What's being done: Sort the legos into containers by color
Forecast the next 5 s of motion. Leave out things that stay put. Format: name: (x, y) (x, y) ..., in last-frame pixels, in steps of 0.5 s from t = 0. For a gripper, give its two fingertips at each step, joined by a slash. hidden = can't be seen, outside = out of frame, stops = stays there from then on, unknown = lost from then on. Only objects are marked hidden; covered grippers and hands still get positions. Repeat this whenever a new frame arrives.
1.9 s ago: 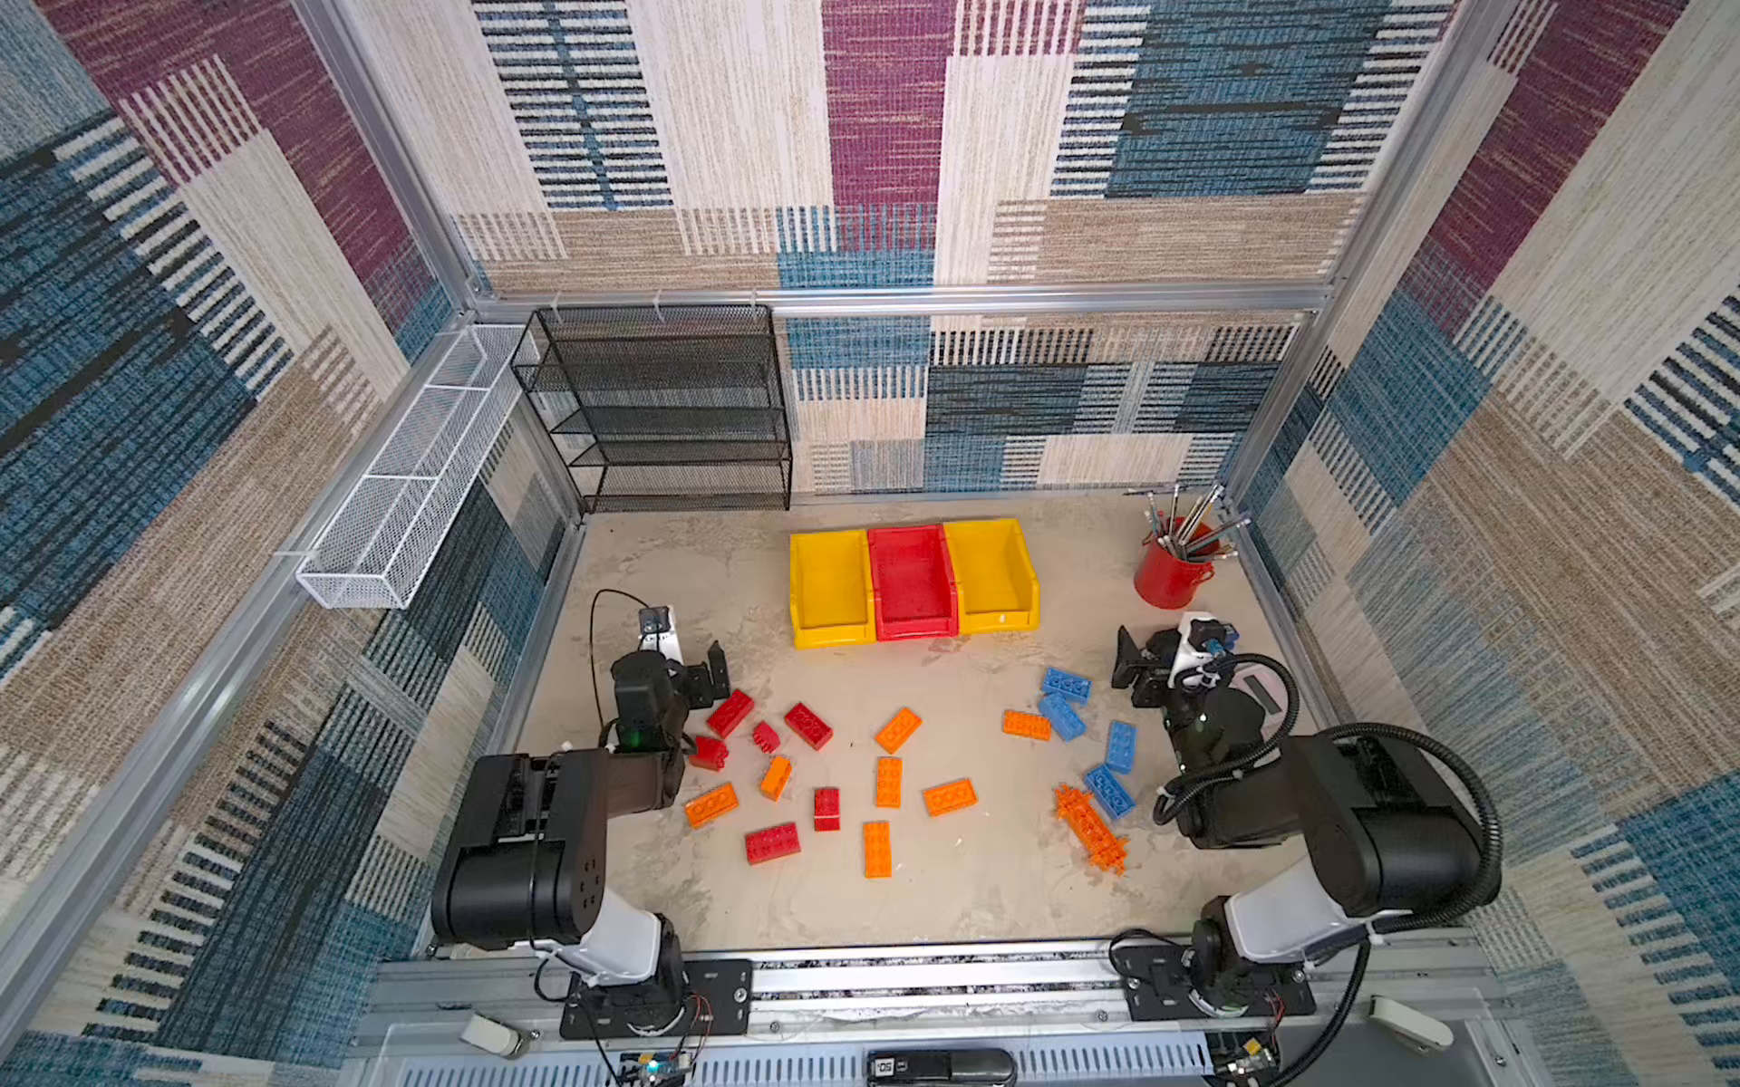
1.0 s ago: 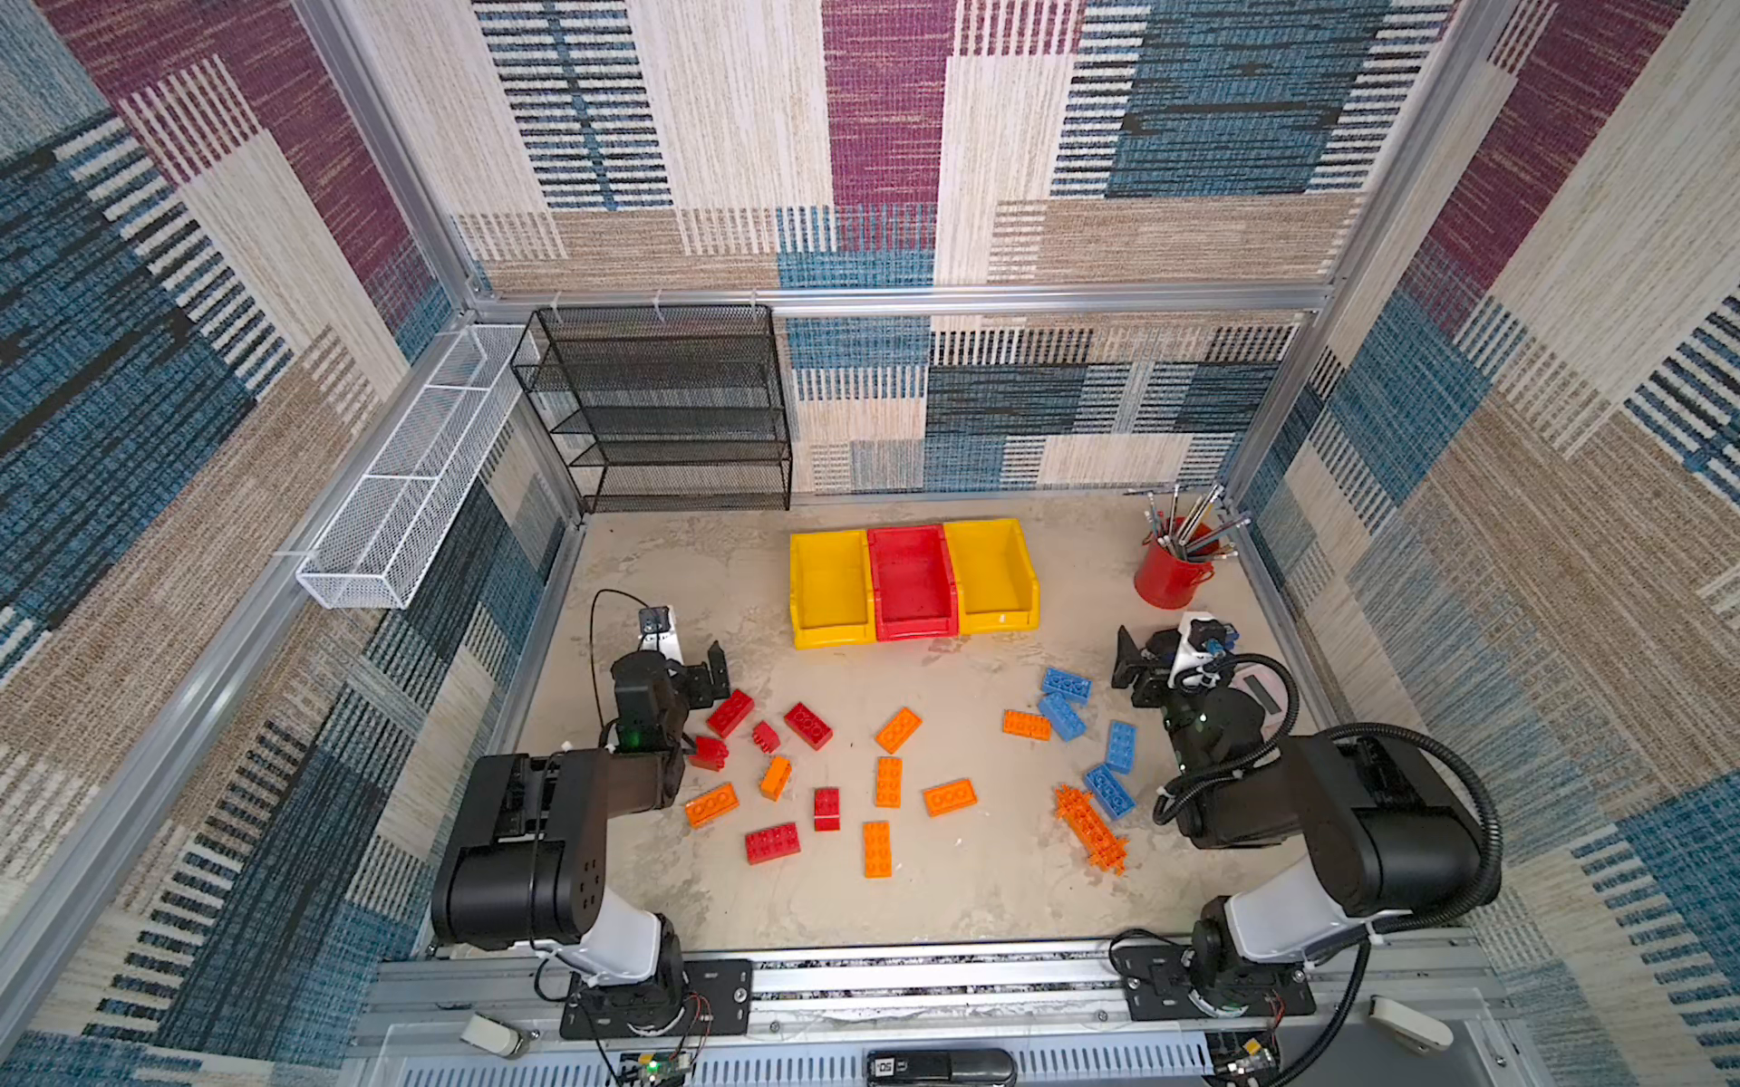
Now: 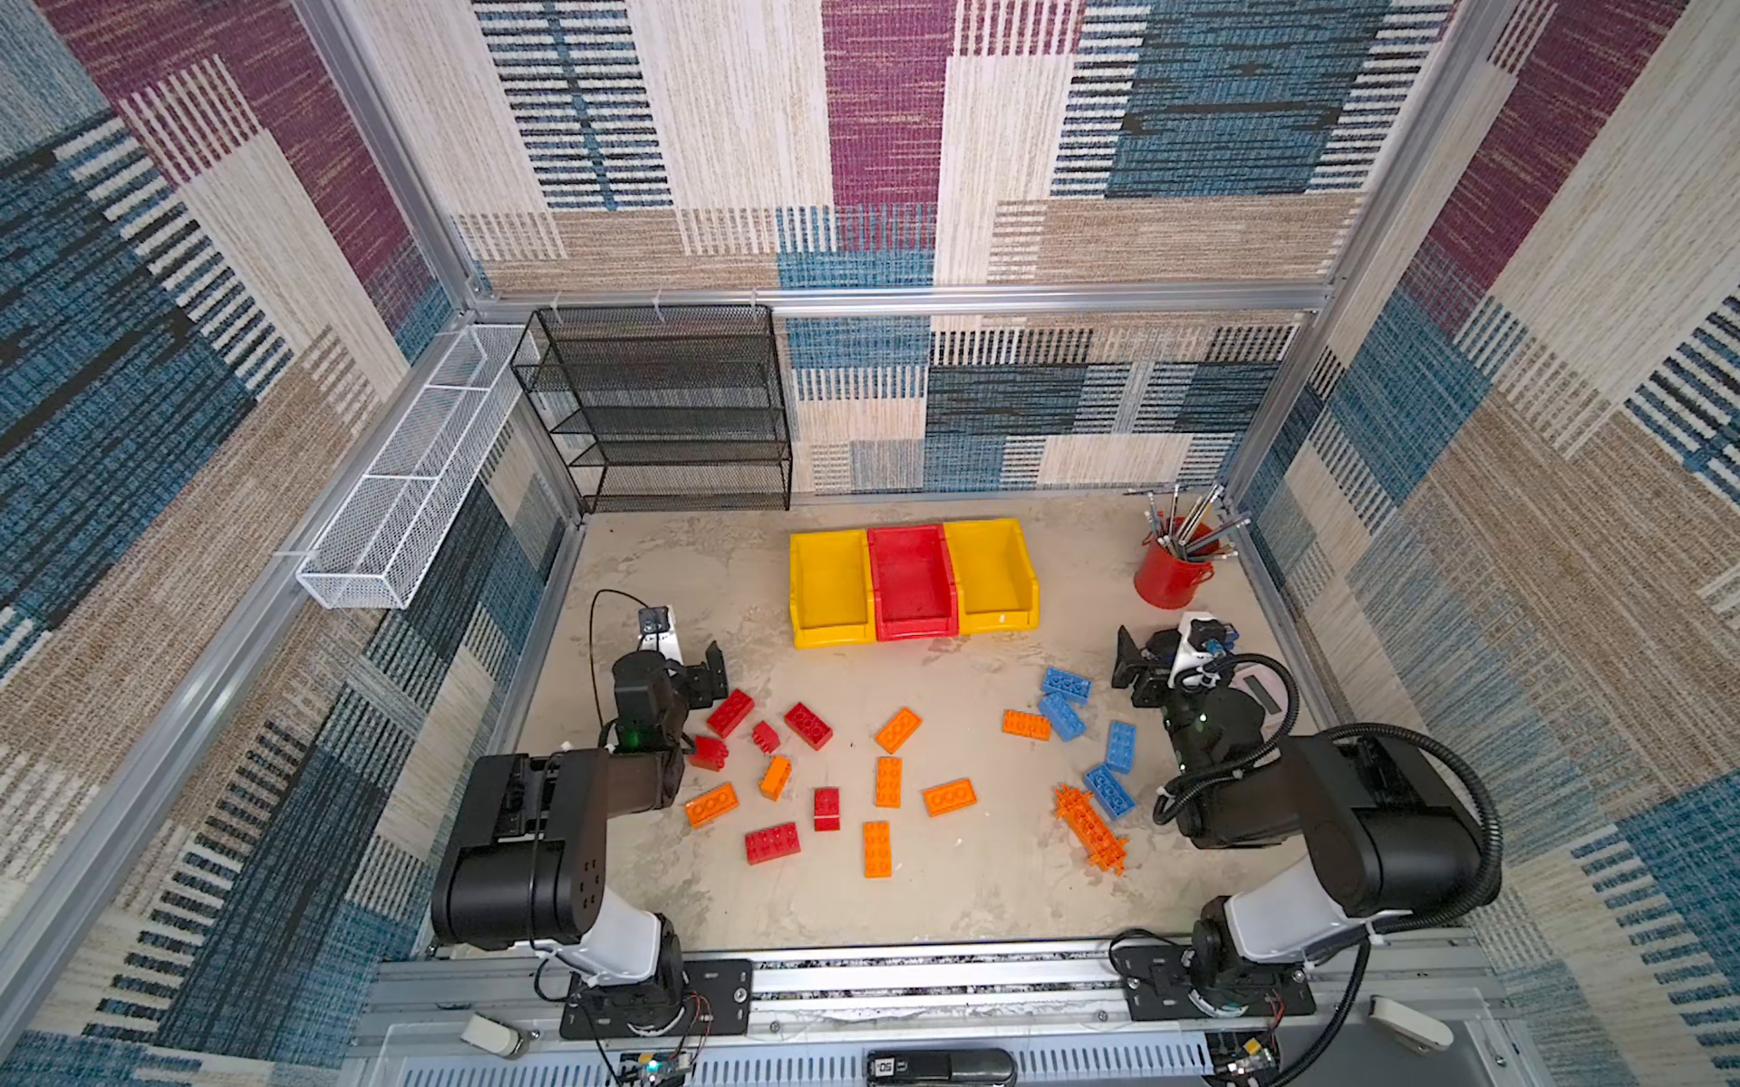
blue lego brick: (1066, 685) (1066, 685) (1066, 685) (1066, 685) (1066, 685) (1066, 685) hidden hidden hidden hidden (982, 557)
left gripper: (671, 644)/(715, 641) (674, 622)/(721, 620) (761, 614)/(810, 611) (881, 685)/(924, 701) (892, 693)/(932, 712) (881, 698)/(922, 717) (878, 704)/(916, 720) (880, 694)/(922, 712) (879, 687)/(923, 704) (873, 679)/(916, 694) (867, 674)/(911, 688)
right gripper: (1120, 628)/(1164, 630) (1115, 557)/(1158, 560) (1071, 609)/(1104, 598) (1049, 674)/(1074, 649) (1044, 693)/(1060, 663) (1041, 682)/(1058, 652) (1047, 688)/(1058, 663) (1032, 632)/(1043, 608) (995, 578)/(1006, 553) (970, 560)/(980, 535) (960, 563)/(973, 530)

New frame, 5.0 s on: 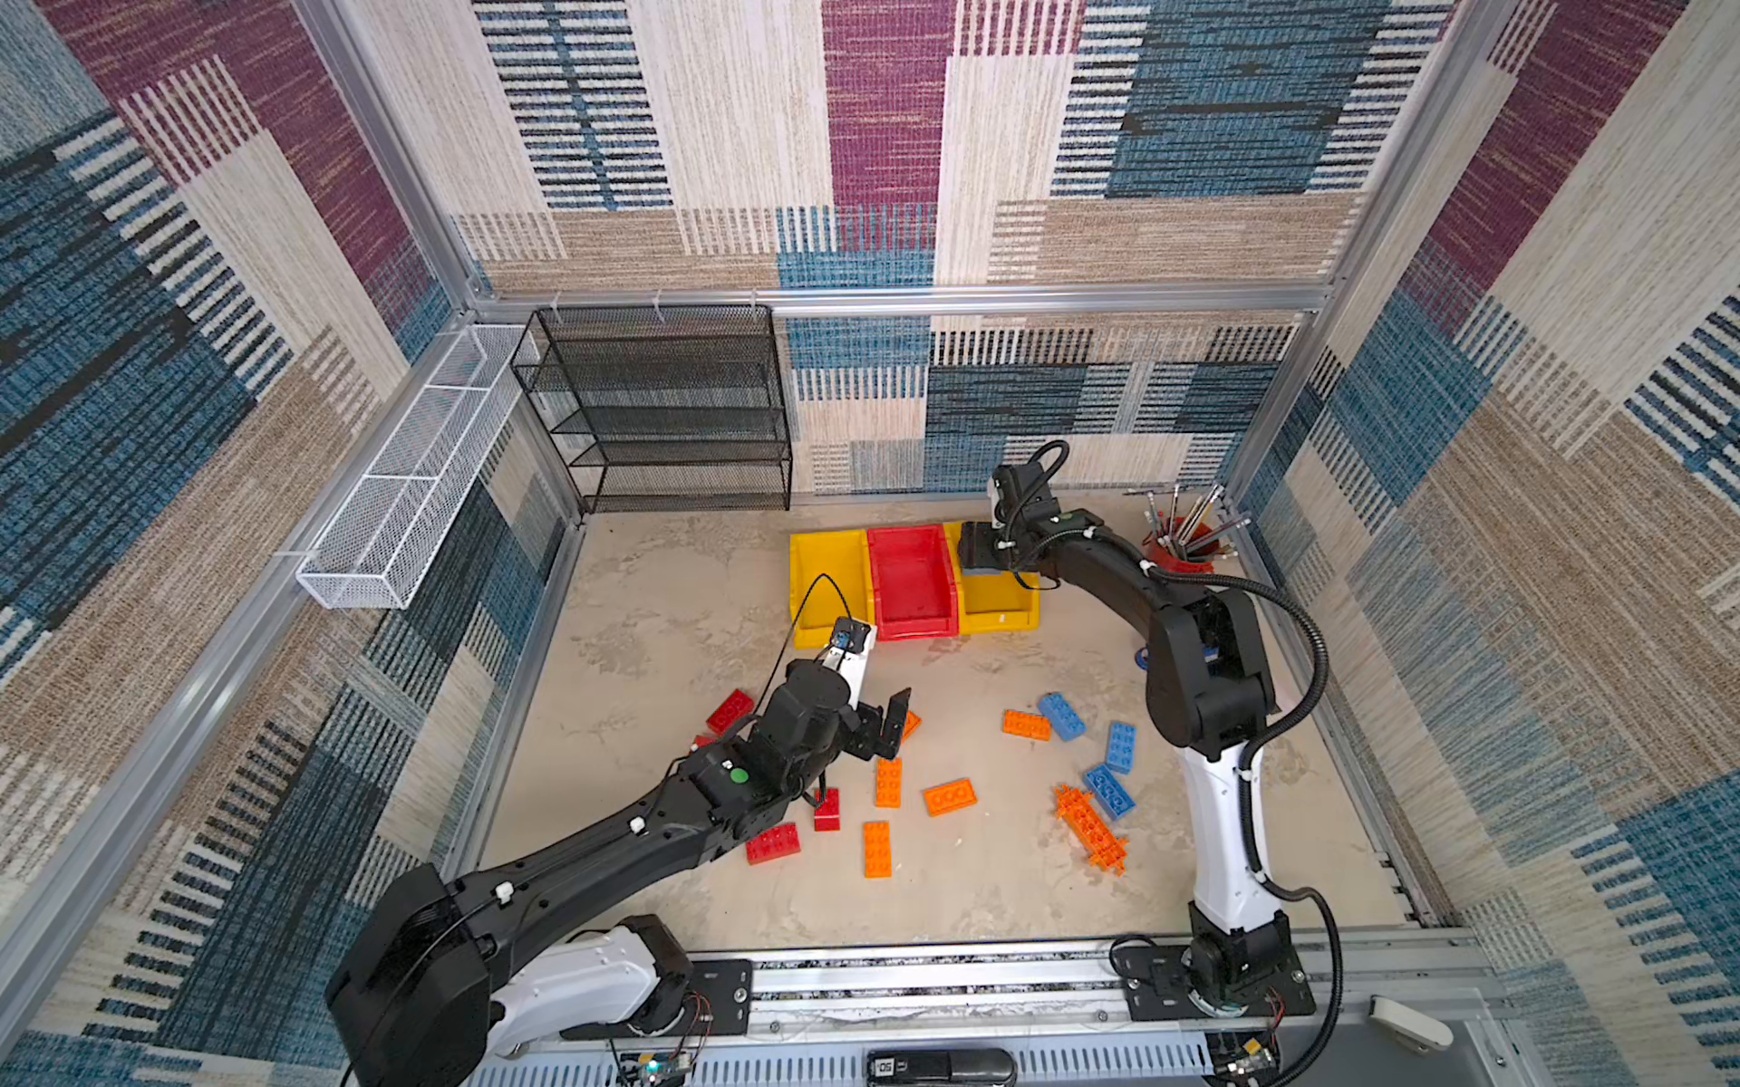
blue lego brick: (1060, 715) (1060, 715) hidden hidden hidden hidden (1014, 579) (988, 577) (973, 576) stops
left gripper: (867, 674)/(911, 688) (859, 685)/(905, 701) (873, 718)/(917, 738) (885, 726)/(927, 749) (888, 716)/(930, 739) (880, 704)/(923, 722) (862, 685)/(909, 699) (851, 674)/(898, 688) (852, 675)/(898, 688) (908, 700)/(947, 726) (916, 711)/(954, 738)
right gripper: (960, 563)/(973, 530) (976, 592)/(987, 557) (1015, 686)/(1028, 650) (1042, 721)/(1055, 691) (1049, 711)/(1063, 685) (1037, 662)/(1051, 638) (1002, 587)/(1016, 562) (983, 575)/(999, 545) (1001, 612)/(1017, 580) (1061, 696)/(1086, 670) (1080, 732)/(1112, 720)

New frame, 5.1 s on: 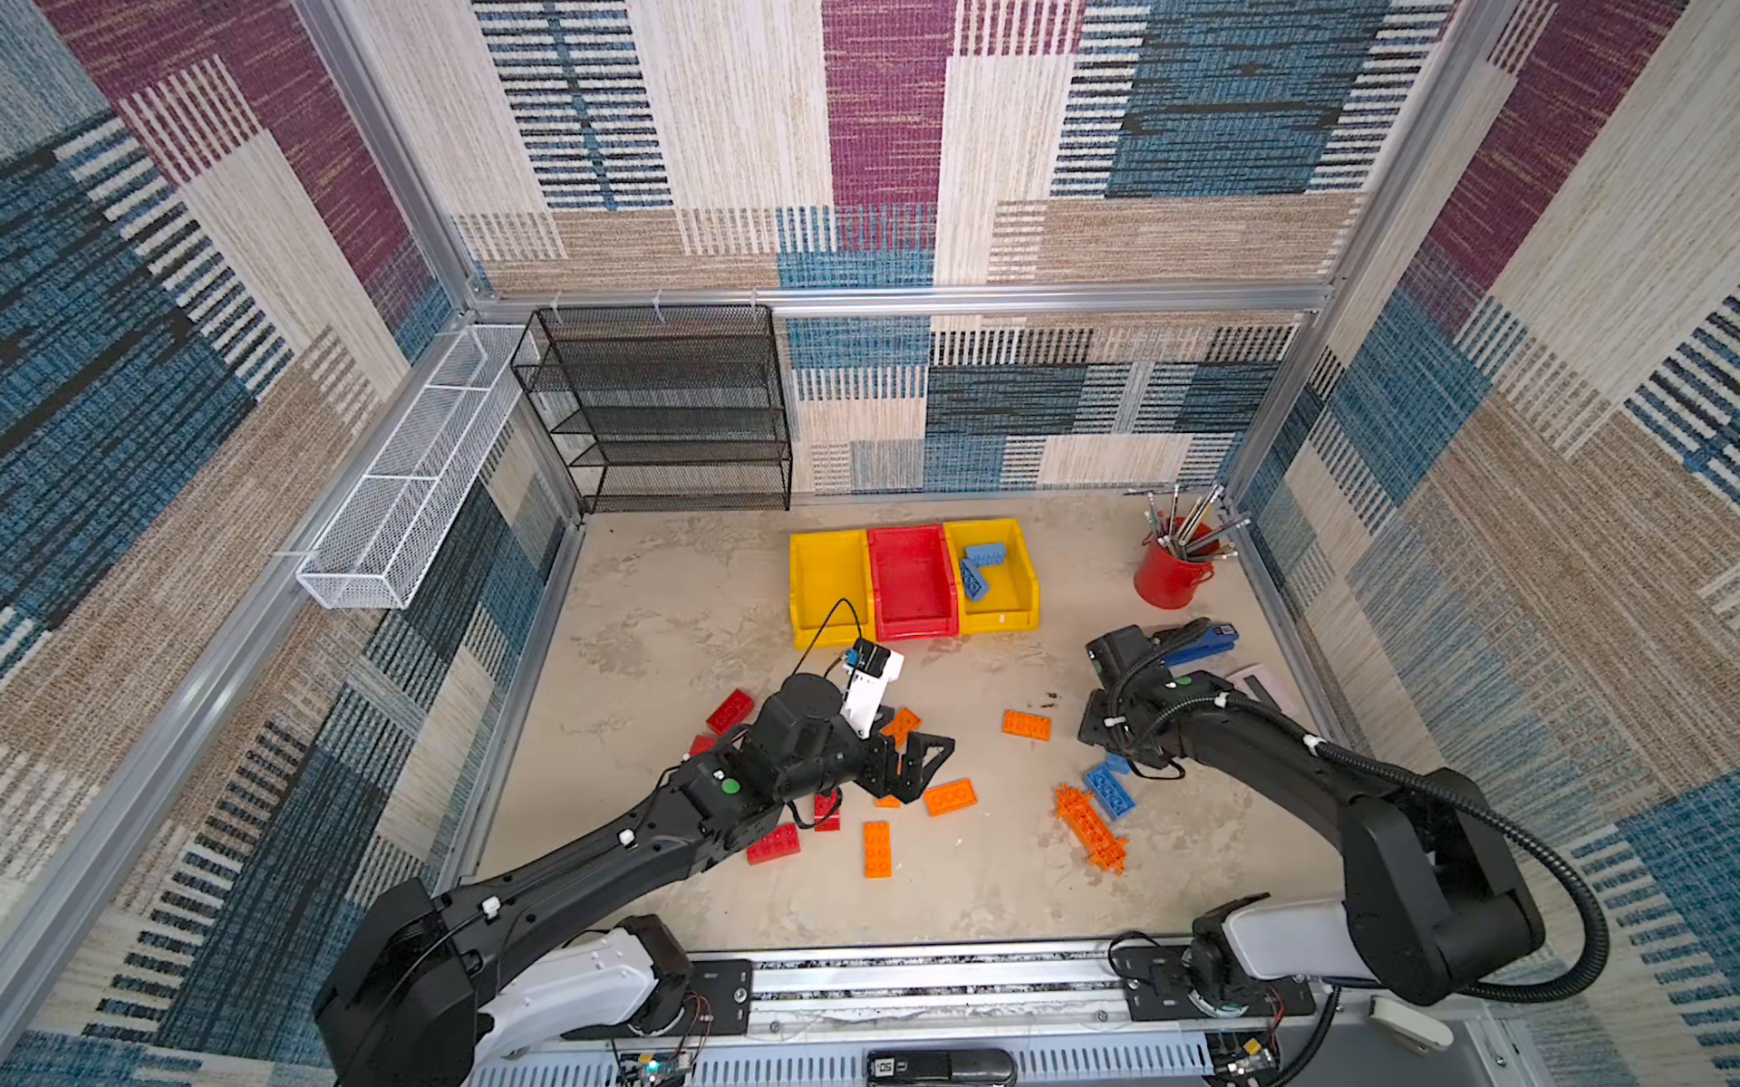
blue lego brick: (1120, 745) hidden hidden hidden (990, 582) stops
left gripper: (916, 712)/(954, 739) (923, 712)/(961, 739) (926, 693)/(965, 718) (918, 677)/(959, 699) (912, 676)/(953, 696) (899, 699)/(940, 718) (896, 720)/(936, 746) (891, 728)/(932, 754) (884, 731)/(927, 755) stops
right gripper: (1082, 736)/(1115, 726) (1089, 739)/(1115, 728) (1062, 652)/(1085, 639) (1007, 573)/(1029, 562) (980, 558)/(1008, 542) (1008, 641)/(1033, 618) (1067, 742)/(1098, 727) (1080, 780)/(1114, 768) (1077, 785)/(1112, 774) (1079, 792)/(1108, 781) (1071, 768)/(1099, 759)

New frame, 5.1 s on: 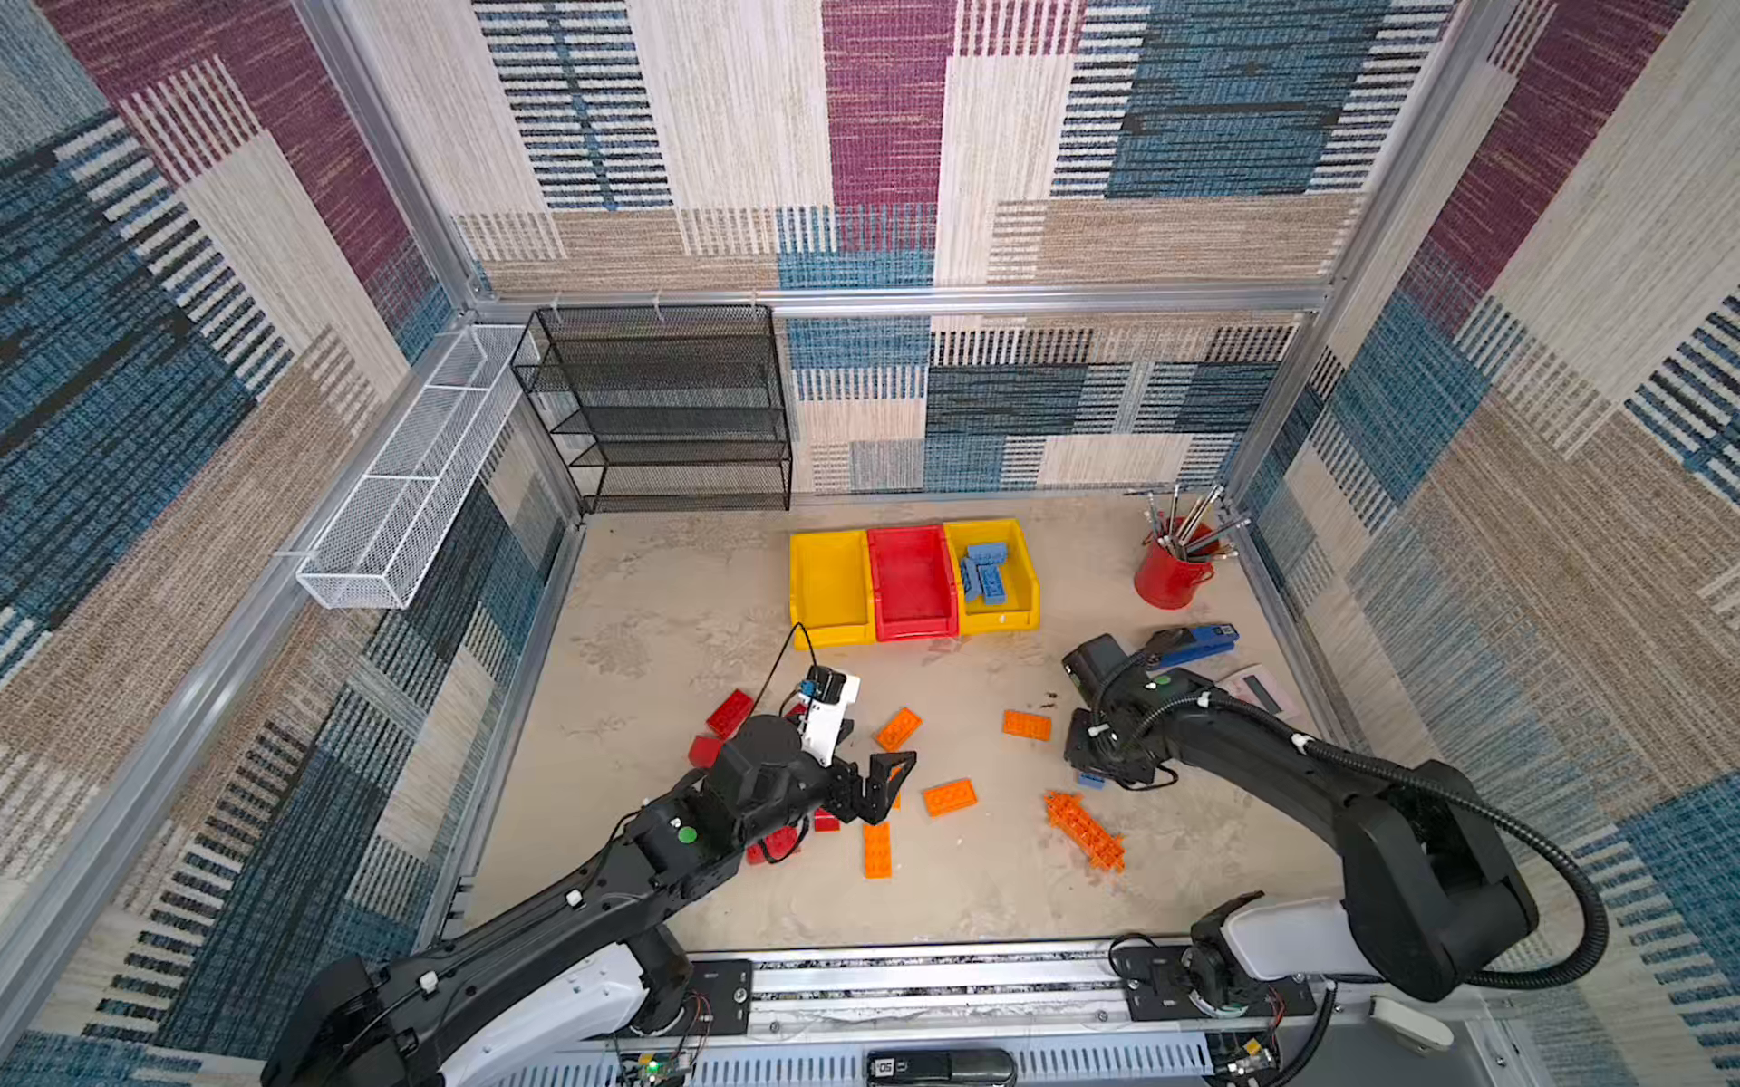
blue lego brick: (1087, 766) (1055, 682) hidden (987, 565) stops
left gripper: (873, 734)/(916, 753) (873, 720)/(916, 739) (880, 693)/(927, 709) (876, 697)/(919, 713) (879, 712)/(917, 729) (889, 716)/(924, 735) (889, 720)/(922, 743) (889, 722)/(912, 742) (889, 721)/(911, 740) (909, 645)/(930, 663) (908, 570)/(932, 584)
right gripper: (1069, 758)/(1096, 750) (1039, 682)/(1063, 671) (977, 567)/(1002, 553) (959, 565)/(982, 535) (996, 637)/(1026, 616) (1026, 675)/(1062, 662) (1027, 676)/(1065, 665) (1028, 677)/(1066, 666) (1032, 672)/(1070, 661) (1037, 667)/(1075, 657) (1041, 659)/(1079, 651)

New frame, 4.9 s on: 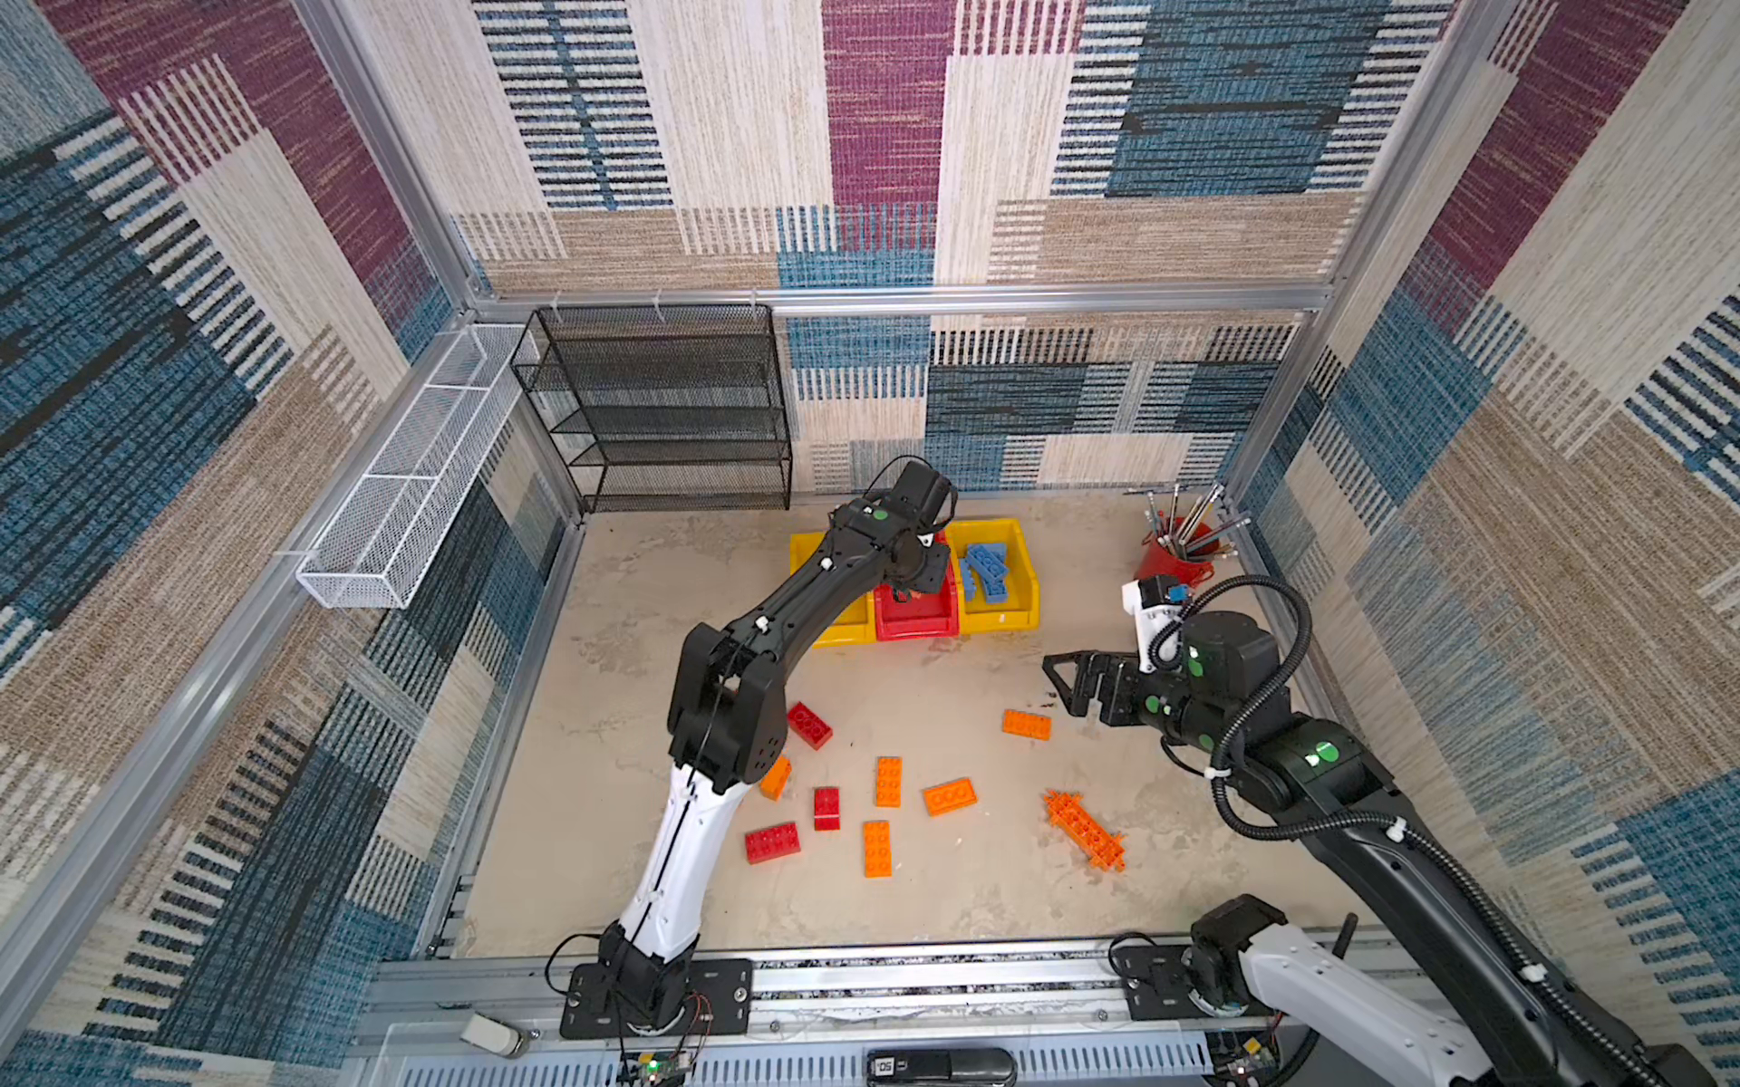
orange lego brick: (775, 777) (775, 777) (775, 777) hidden hidden hidden hidden hidden hidden (920, 596) (922, 601)
left gripper: (911, 571)/(932, 584) (897, 568)/(930, 582) (884, 573)/(916, 590) (818, 673)/(850, 688) (788, 728)/(820, 742) (766, 770)/(793, 784) (805, 702)/(829, 715) (869, 590)/(894, 601) (905, 560)/(933, 572) (889, 574)/(924, 587) (819, 653)/(854, 670)
right gripper: (1041, 660)/(1079, 652) (1041, 655)/(1079, 647) (1028, 666)/(1066, 655) (1009, 679)/(1048, 665) (994, 687)/(1034, 671) (982, 693)/(1022, 677) (984, 684)/(1025, 669) (986, 662)/(1027, 649) (995, 643)/(1036, 632) (995, 648)/(1036, 637) (984, 654)/(1024, 643)

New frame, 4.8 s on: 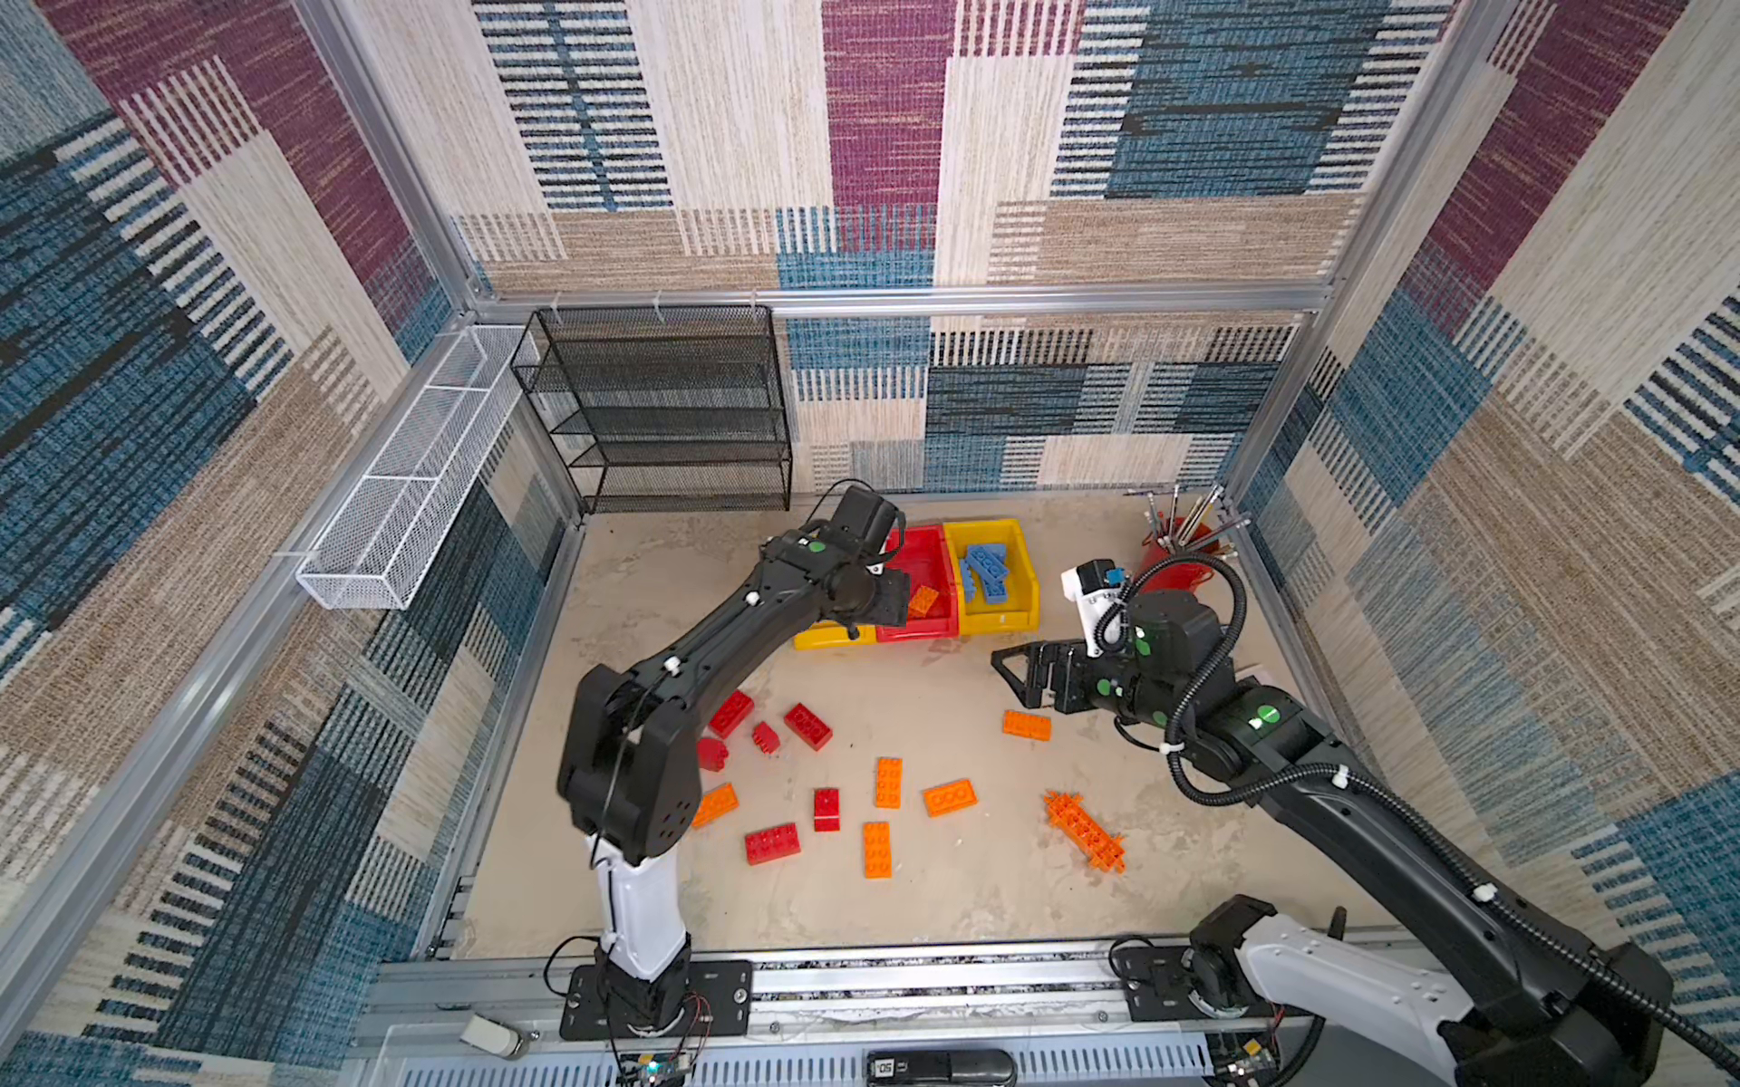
orange lego brick: (710, 804) (710, 804) hidden hidden hidden hidden hidden hidden hidden (919, 573) (919, 573)
left gripper: (870, 590)/(905, 603) (760, 725)/(796, 746) (730, 784)/(766, 809) (714, 791)/(744, 816) (709, 787)/(736, 810) (728, 755)/(752, 777) (812, 625)/(837, 644) (883, 556)/(908, 569) (904, 544)/(935, 556) (901, 593)/(929, 617) (892, 723)/(900, 765)
right gripper: (990, 655)/(1030, 644) (977, 652)/(1018, 641) (979, 655)/(1019, 644) (979, 657)/(1019, 646) (980, 657)/(1021, 646) (987, 656)/(1028, 645) (1002, 659)/(1042, 650) (1011, 655)/(1052, 647) (1014, 657)/(1055, 648) (1010, 675)/(1048, 661) (1005, 697)/(1042, 681)

